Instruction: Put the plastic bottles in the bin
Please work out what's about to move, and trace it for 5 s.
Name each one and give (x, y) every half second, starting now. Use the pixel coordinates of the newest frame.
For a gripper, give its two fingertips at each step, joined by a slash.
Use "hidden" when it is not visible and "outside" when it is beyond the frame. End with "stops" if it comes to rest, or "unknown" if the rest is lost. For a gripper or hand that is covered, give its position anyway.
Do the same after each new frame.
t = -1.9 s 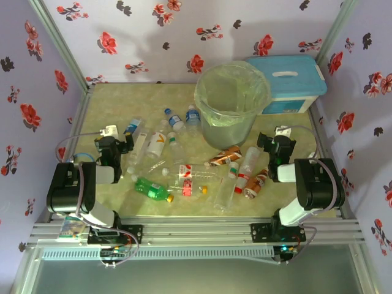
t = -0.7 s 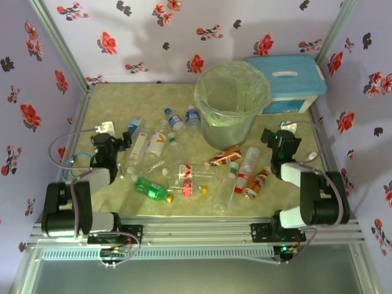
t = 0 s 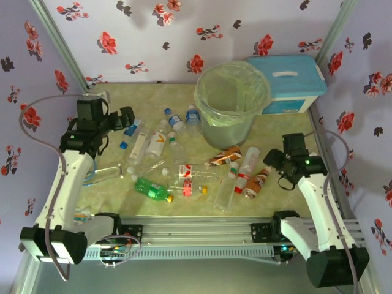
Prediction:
brown coffee bottle: (256, 183) (256, 183) (260, 181) (269, 161) (277, 109) (247, 96) (228, 93) (226, 101) hidden hidden hidden
left gripper: (104, 116)/(127, 109) (110, 119)/(135, 113) (113, 117)/(138, 112) (116, 113)/(141, 108) (118, 117)/(142, 114) (114, 122)/(136, 120) (112, 125)/(133, 125) (113, 127)/(134, 128) (113, 129)/(134, 130) (115, 131)/(136, 132) (119, 131)/(139, 133)
right gripper: (268, 156)/(295, 168) (250, 176)/(271, 189) (252, 176)/(269, 184) (260, 160)/(277, 168) (266, 117)/(283, 121) (239, 100)/(255, 101) (221, 96)/(236, 95) (221, 101)/(236, 99) (227, 94)/(240, 92) (233, 89)/(245, 87) (244, 95)/(255, 92)

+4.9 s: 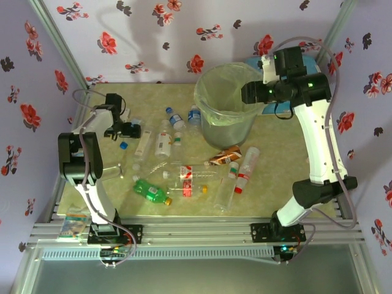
bottle with blue label and cap: (132, 132) (131, 132) (127, 121) (136, 118) (148, 115) (160, 113) (194, 100) (234, 85) (241, 98) (238, 109) hidden
left gripper: (118, 131)/(139, 133) (123, 129)/(139, 131) (119, 120)/(135, 121) (126, 116)/(142, 118) (136, 114)/(152, 117) (146, 112)/(162, 116) (142, 113)/(159, 118) (135, 116)/(152, 121) (135, 136)/(153, 141) (132, 143)/(151, 147) (131, 146)/(150, 150)
right gripper: (243, 94)/(254, 91) (246, 98)/(256, 95) (235, 97)/(245, 94) (214, 96)/(225, 93) (190, 94)/(201, 92) (166, 93)/(178, 91) (192, 82)/(204, 82) (230, 69)/(243, 71) (232, 87)/(247, 88) (227, 101)/(243, 101) (225, 97)/(241, 96)

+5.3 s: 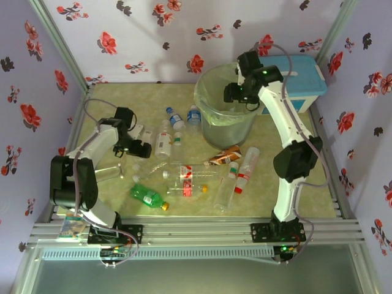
square clear bottle with cream label: (144, 147) (143, 146) (143, 145) (149, 136) (160, 123) (170, 111) (174, 111) (177, 110) (192, 108) (211, 104) (230, 101)
left gripper: (130, 148)/(149, 153) (131, 149)/(149, 153) (133, 150)/(148, 154) (140, 145)/(154, 148) (150, 136)/(165, 139) (160, 129)/(174, 131) (165, 128)/(178, 131) (169, 128)/(182, 130) (159, 148)/(176, 144) (145, 174)/(167, 162) (131, 199)/(157, 179)
right gripper: (225, 94)/(240, 94) (226, 97)/(239, 95) (226, 99)/(238, 97) (211, 99)/(222, 96) (185, 97)/(196, 93) (165, 94)/(177, 91) (169, 90)/(182, 88) (173, 87)/(185, 87) (187, 87)/(201, 87) (205, 87)/(219, 87) (223, 87)/(237, 88)

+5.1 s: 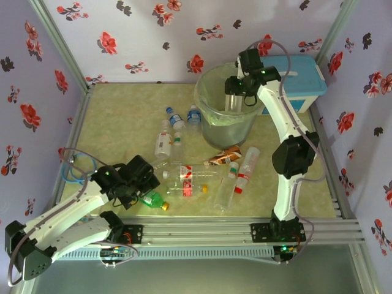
square clear bottle with cream label: (233, 100) (230, 104) (228, 110) (228, 110) (228, 110) hidden hidden hidden hidden (228, 110) hidden
green bottle with yellow cap: (148, 197) (148, 197) (150, 195) (148, 190) (151, 163) (171, 114) (185, 105) (188, 105) (202, 85) (230, 81) (239, 97)
left gripper: (129, 205)/(156, 183) (137, 212)/(162, 189) (143, 212)/(164, 189) (146, 204)/(161, 186) (152, 173)/(164, 162) (165, 122)/(179, 120) (174, 111)/(186, 116) (171, 109)/(185, 119) (161, 110)/(179, 122) (151, 128)/(168, 138) (147, 143)/(162, 151)
right gripper: (226, 87)/(241, 88) (222, 91)/(238, 91) (224, 88)/(238, 86) (229, 85)/(241, 83) (224, 92)/(234, 89) (202, 102)/(212, 97) (187, 100)/(198, 96) (180, 94)/(194, 92) (195, 74)/(209, 75) (221, 72)/(236, 72) (227, 89)/(243, 88)

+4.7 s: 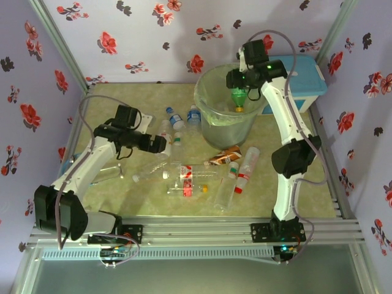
green bottle with yellow cap: (239, 89) (238, 101) (238, 109) (241, 111) (244, 112) (244, 112) (244, 112) (244, 112) (244, 112) hidden hidden
clear unlabelled bottle with white cap: (151, 170) (151, 170) (151, 170) (151, 170) (151, 170) (151, 169) (151, 168) (150, 163) (150, 148) (159, 122) (166, 110)
left gripper: (148, 138)/(164, 146) (146, 146)/(161, 154) (144, 152)/(159, 160) (143, 155)/(158, 162) (142, 160)/(157, 168) (143, 165)/(156, 174) (143, 168)/(155, 178) (142, 164)/(152, 173) (143, 151)/(153, 158) (151, 133)/(164, 132) (159, 124)/(171, 120)
right gripper: (228, 80)/(244, 79) (227, 96)/(243, 95) (225, 104)/(242, 104) (227, 97)/(243, 96) (234, 89)/(246, 87) (241, 91)/(252, 89) (247, 93)/(256, 90) (247, 94)/(257, 91) (237, 93)/(246, 90) (200, 98)/(208, 93) (175, 103)/(183, 98)

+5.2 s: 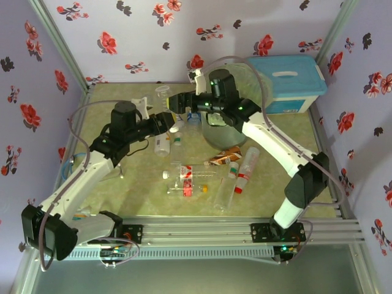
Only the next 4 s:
clear unlabelled bottle with white cap: (168, 108) (177, 112) (179, 110) (223, 78) (226, 96) (225, 107) hidden hidden hidden
left gripper: (161, 123)/(173, 119) (168, 124)/(181, 123) (168, 123)/(183, 122) (159, 132)/(175, 132) (156, 138)/(171, 139) (156, 142)/(171, 142) (156, 144)/(172, 144) (155, 142)/(171, 142) (155, 141)/(172, 140)
right gripper: (168, 105)/(176, 100) (167, 101)/(180, 99) (171, 98)/(184, 97) (216, 64)/(231, 67) (218, 82)/(232, 84) (215, 98)/(230, 99) (217, 96)/(232, 96) (230, 97)/(243, 95) (240, 105)/(251, 101)

